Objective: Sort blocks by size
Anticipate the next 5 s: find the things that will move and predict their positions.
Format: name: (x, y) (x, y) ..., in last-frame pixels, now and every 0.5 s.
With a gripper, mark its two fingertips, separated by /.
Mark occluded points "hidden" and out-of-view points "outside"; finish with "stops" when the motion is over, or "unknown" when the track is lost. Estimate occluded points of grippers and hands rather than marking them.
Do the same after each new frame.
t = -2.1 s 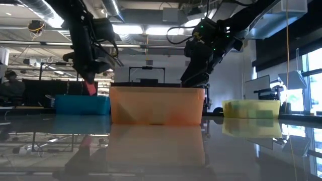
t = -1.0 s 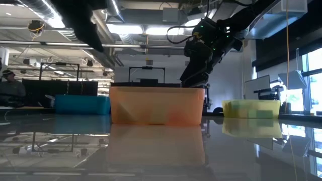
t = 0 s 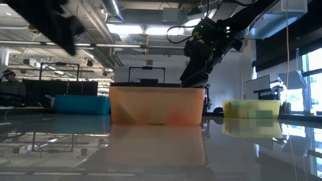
orange block: hidden hidden hidden hidden hidden hidden hidden (85, 51) (135, 57) (148, 72) (152, 86)
robot's left gripper: (76, 55)/(62, 44) outside outside outside outside outside outside (99, 46)/(98, 45) (145, 46)/(145, 46) (167, 67)/(168, 67) (159, 77)/(159, 77)
robot's right gripper: (181, 79)/(183, 87) (181, 80)/(183, 87) (180, 88)/(181, 94) (180, 93)/(182, 100) stops

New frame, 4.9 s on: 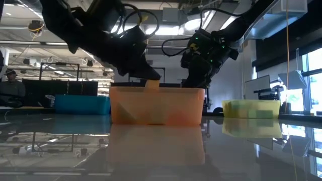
robot's left gripper: (159, 78)/(159, 77) (158, 78)/(161, 76) (163, 61)/(167, 59) (146, 42)/(148, 38) (118, 60)/(114, 57) (84, 62)/(74, 59) (12, 57)/outside outside outside outside outside
robot's right gripper: (181, 94)/(182, 100) (180, 93)/(182, 100) (180, 93)/(182, 100) (180, 93)/(182, 100) (180, 93)/(182, 100) (183, 82)/(184, 89) (185, 70)/(185, 78) (184, 68)/(183, 76) stops

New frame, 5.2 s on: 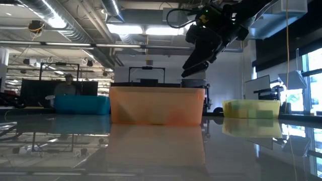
yellow-green block: hidden hidden hidden (132, 26) (150, 24) (151, 23) (153, 23) (182, 43) (218, 68) (243, 89) hidden
robot's left gripper: outside outside (87, 38)/(86, 30) (138, 25)/(137, 17) (156, 25)/(156, 16) (158, 22)/(158, 14) (157, 24)/(158, 15) (148, 49)/(151, 38) (138, 75)/(144, 71) (141, 85)/(146, 83) (149, 96)/(156, 95)
robot's right gripper: (184, 68)/(183, 76) (190, 51)/(188, 58) (183, 39)/(182, 45) (178, 38)/(174, 39) (161, 26)/(159, 19) (149, 22)/(150, 17) (150, 22)/(150, 19) (173, 29)/(174, 26) (218, 68)/(221, 66) (240, 92)/(244, 91) (240, 98)/(248, 96)

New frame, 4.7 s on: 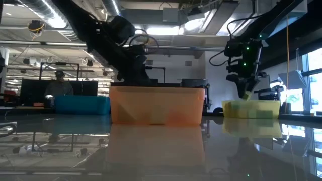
orange wedge block: hidden hidden hidden hidden hidden (160, 69) (162, 85) hidden hidden hidden hidden
robot's left gripper: (146, 87)/(151, 86) (149, 104)/(156, 103) (148, 113)/(155, 113) (151, 116)/(155, 117) (153, 98)/(156, 98) (162, 71)/(163, 69) (162, 85)/(163, 83) (150, 67)/(148, 60) (77, 72)/(63, 61) outside outside

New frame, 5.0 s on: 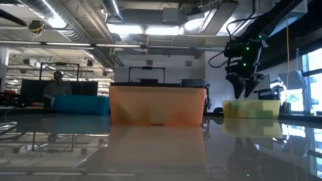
light blue block: hidden hidden hidden hidden (9, 62) (87, 74) (95, 83) (88, 94) hidden hidden hidden
robot's left gripper: outside outside outside outside outside (92, 70)/(94, 69) (97, 77)/(101, 78) (90, 90)/(95, 92) (90, 93)/(95, 94) (94, 83)/(102, 83) (114, 60)/(115, 56)
robot's right gripper: (237, 98)/(246, 96) (236, 98)/(246, 96) (236, 98)/(245, 96) (236, 98)/(245, 96) (235, 98)/(244, 96) (232, 96)/(241, 95) (228, 96)/(237, 96) (225, 95)/(234, 95) stops

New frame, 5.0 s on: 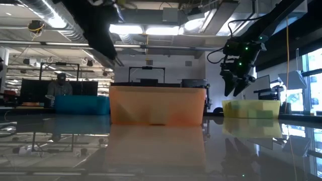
robot's left gripper: (114, 60)/(115, 56) (73, 67)/(70, 60) outside outside outside outside outside outside outside outside (88, 66)/(89, 63)

